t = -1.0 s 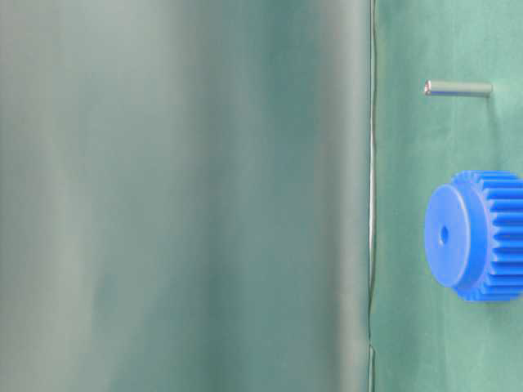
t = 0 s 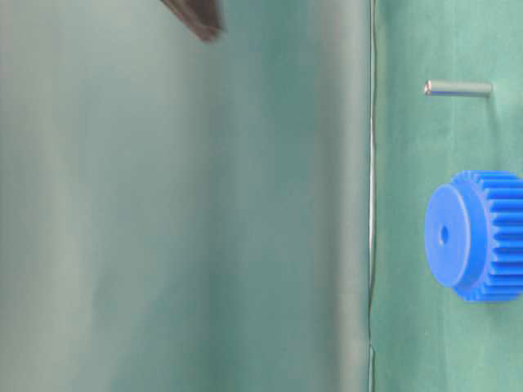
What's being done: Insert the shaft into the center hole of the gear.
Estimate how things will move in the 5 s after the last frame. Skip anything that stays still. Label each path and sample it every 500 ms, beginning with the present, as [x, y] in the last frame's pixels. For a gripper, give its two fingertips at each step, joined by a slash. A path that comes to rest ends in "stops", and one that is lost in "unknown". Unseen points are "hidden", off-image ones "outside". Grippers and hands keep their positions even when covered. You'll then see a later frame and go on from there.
metal shaft: [458, 88] [458, 88] [458, 88] [441, 90] [424, 92] [361, 98] [354, 176] [364, 208] [375, 223] [391, 236] [412, 242]
black robot gripper: [217, 34]/[205, 40] [385, 85]/[354, 91] [450, 94]/[413, 96] [428, 98]/[403, 99] [405, 102]/[392, 101] [342, 109]/[335, 107] [334, 188]/[327, 186] [345, 220]/[339, 218] [358, 236]/[351, 233] [374, 251]/[367, 247] [393, 259]/[385, 255]

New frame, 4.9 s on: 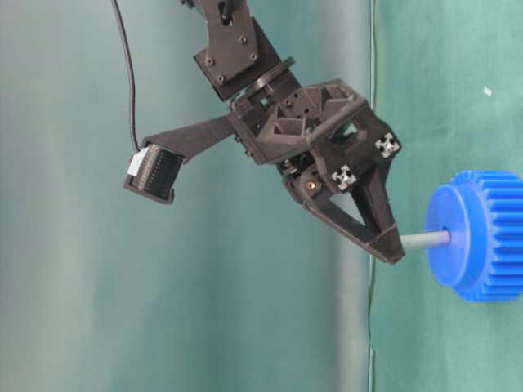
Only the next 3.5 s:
metal shaft: [417, 241] [393, 245] [382, 241] [399, 235] [421, 238] [451, 237] [463, 237] [463, 237]
black robot gripper: [398, 258]/[390, 254] [373, 262]/[366, 257] [363, 258]/[356, 254] [383, 252]/[375, 247] [406, 254]/[398, 249] [433, 251]/[424, 246] [447, 250]/[428, 242] [381, 250]/[363, 240]

